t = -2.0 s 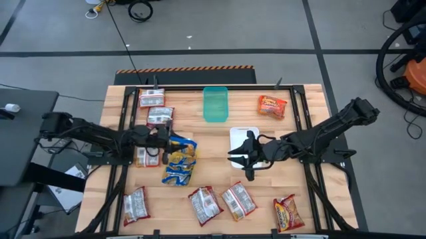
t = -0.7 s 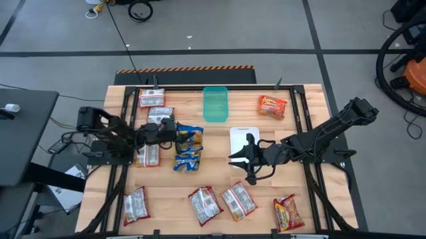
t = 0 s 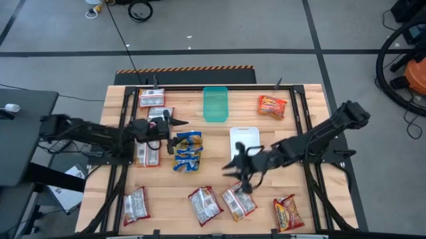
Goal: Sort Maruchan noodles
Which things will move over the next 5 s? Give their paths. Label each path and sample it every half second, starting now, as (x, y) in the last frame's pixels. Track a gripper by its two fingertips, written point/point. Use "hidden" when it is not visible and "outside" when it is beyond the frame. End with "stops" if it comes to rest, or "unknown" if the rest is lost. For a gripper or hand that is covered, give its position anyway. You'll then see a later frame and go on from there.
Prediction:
orange noodle packet: (239, 201) (235, 199) (232, 197) (228, 195) (228, 194) (228, 194) (229, 194) (233, 186) (246, 152) (246, 157) (245, 163)
robot's left gripper: (189, 123)/(191, 136) (188, 144)/(188, 158) (185, 155)/(183, 170) (185, 156)/(183, 170) (183, 163)/(180, 177) (186, 173)/(182, 187) (188, 173)/(184, 186) (184, 180)/(180, 192) (184, 179)/(181, 190) (188, 168)/(186, 180) (187, 162)/(185, 174)
robot's right gripper: (223, 177)/(222, 171) (246, 218)/(245, 212) (250, 222)/(254, 216) (232, 212)/(236, 205) (255, 206)/(255, 197) (244, 203)/(244, 195) (240, 200)/(240, 200) (245, 189)/(245, 189) (256, 157)/(256, 157) (251, 167)/(251, 167) (252, 172)/(251, 172)

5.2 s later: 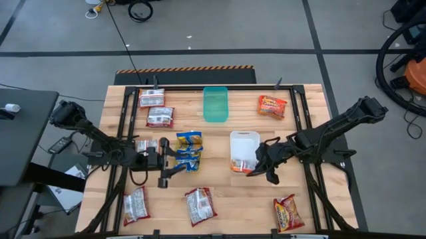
white plastic container: (245, 151) (245, 152) (245, 153) (245, 154) (246, 157) (246, 162) stops
robot's right gripper: (254, 172)/(254, 172) (254, 162)/(254, 157) (250, 172)/(249, 165) (246, 149)/(246, 143) (244, 150)/(243, 150) (241, 154)/(241, 154) (255, 116)/(256, 114) (256, 105)/(261, 101) (260, 106)/(264, 103) (261, 105)/(261, 105) (257, 116)/(259, 113)

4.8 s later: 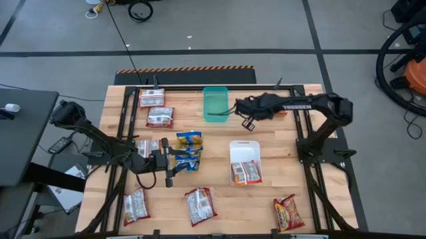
orange noodle packet: (274, 106) (274, 106) (277, 104) (275, 105) (266, 114) (256, 136) (248, 152) (247, 149) (246, 147) stops
robot's left gripper: (189, 154)/(191, 165) (189, 153)/(191, 165) (189, 153)/(191, 165) (189, 153)/(191, 165) (189, 153)/(191, 165) (189, 154)/(190, 166) (185, 145)/(187, 158) (168, 133)/(174, 141) (157, 154)/(160, 163) (146, 157)/(148, 166) (140, 156)/(142, 165)
robot's right gripper: (256, 112)/(256, 112) (259, 116)/(265, 110) (264, 113)/(269, 107) (266, 110)/(266, 110) (258, 118)/(258, 117) (252, 147)/(252, 147) (254, 150)/(254, 149) (252, 134)/(251, 129) (252, 131)/(253, 123) (244, 153)/(245, 144) (243, 165)/(245, 156)

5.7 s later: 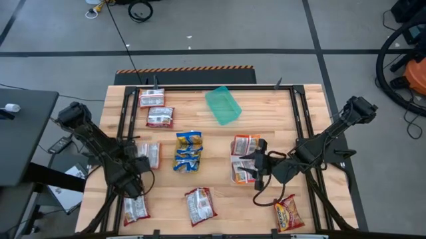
orange noodle packet: (148, 156) (161, 173) (177, 183) (198, 182) (206, 182) (211, 177) (237, 157) (245, 151) stops
robot's left gripper: (141, 163)/(141, 163) (138, 184)/(138, 184) (168, 183)/(168, 183) (193, 183)/(193, 183) (197, 184)/(197, 184) (187, 175)/(183, 184) (178, 158)/(175, 169) (184, 126)/(185, 137) (183, 131)/(184, 141) (170, 123)/(174, 132) (160, 101)/(166, 107)
robot's right gripper: (238, 167)/(240, 158) (221, 175)/(222, 165) (198, 194)/(197, 177) (203, 196)/(198, 176) (203, 190)/(200, 178) (207, 182)/(205, 175) (238, 155)/(238, 148) (242, 151)/(243, 144) (240, 157)/(240, 149) (251, 152)/(252, 140) (246, 182)/(244, 170)

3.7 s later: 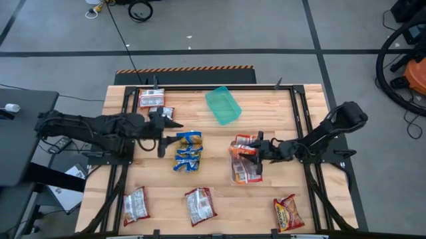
white plastic container: (246, 162) (246, 162) (246, 162) (246, 161) (246, 157) (246, 153) stops
orange noodle packet: (247, 171) (247, 171) (247, 171) (247, 170) (247, 163) (248, 156) stops
orange noodle packet: (246, 145) (246, 144) (246, 144) (246, 142) (245, 138) (244, 133) stops
orange noodle packet: (244, 151) (244, 152) (244, 153) (244, 152) (245, 147) (245, 142) stops
orange noodle packet: (152, 98) (152, 98) (152, 98) (152, 98) (152, 98) (152, 98) (152, 98) (152, 99) (148, 100) (151, 100) (163, 105)
robot's left gripper: (184, 126)/(185, 137) (181, 132)/(182, 141) (164, 111)/(170, 118) (162, 100)/(168, 106) (161, 99)/(167, 105) (161, 97)/(167, 103) (161, 93)/(167, 98) (160, 92)/(167, 97) (156, 95)/(161, 99) (160, 97)/(160, 97) (171, 94)/(171, 94)
robot's right gripper: (239, 154)/(239, 147) (243, 157)/(244, 147) (250, 157)/(250, 144) (247, 184)/(245, 172) (247, 159)/(249, 148) (246, 151)/(247, 140) (246, 152)/(248, 139) (246, 150)/(248, 137) (246, 150)/(248, 137) (247, 150)/(248, 138) (241, 151)/(241, 138)

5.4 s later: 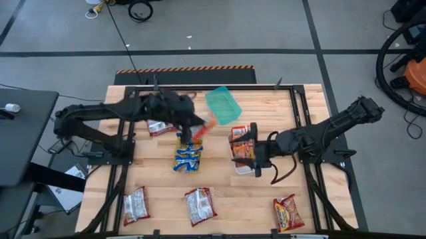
orange noodle packet: (203, 128) (225, 154) (232, 158) (238, 158) (244, 159) (248, 159) stops
red and yellow noodle packet: (288, 213) (288, 213) (288, 213) (288, 213) (288, 213) (288, 213) (288, 213) (288, 213) (288, 213) (288, 210) (270, 175)
robot's left gripper: (205, 122)/(205, 122) (226, 148)/(226, 148) (235, 155)/(234, 155) (235, 151)/(234, 154) (206, 154)/(202, 165) (201, 182)/(196, 192) (217, 140)/(217, 149) (227, 157)/(225, 166) (220, 186)/(217, 196) (222, 171)/(221, 181) (220, 149)/(220, 158)
robot's right gripper: (232, 159)/(230, 141) (234, 163)/(229, 142) (233, 165)/(228, 147) (231, 160)/(228, 152) (243, 164)/(242, 157) (244, 163)/(244, 156) (248, 163)/(247, 148) (284, 194)/(283, 181) (289, 206)/(288, 196) (287, 201)/(286, 195) (290, 192)/(290, 192)

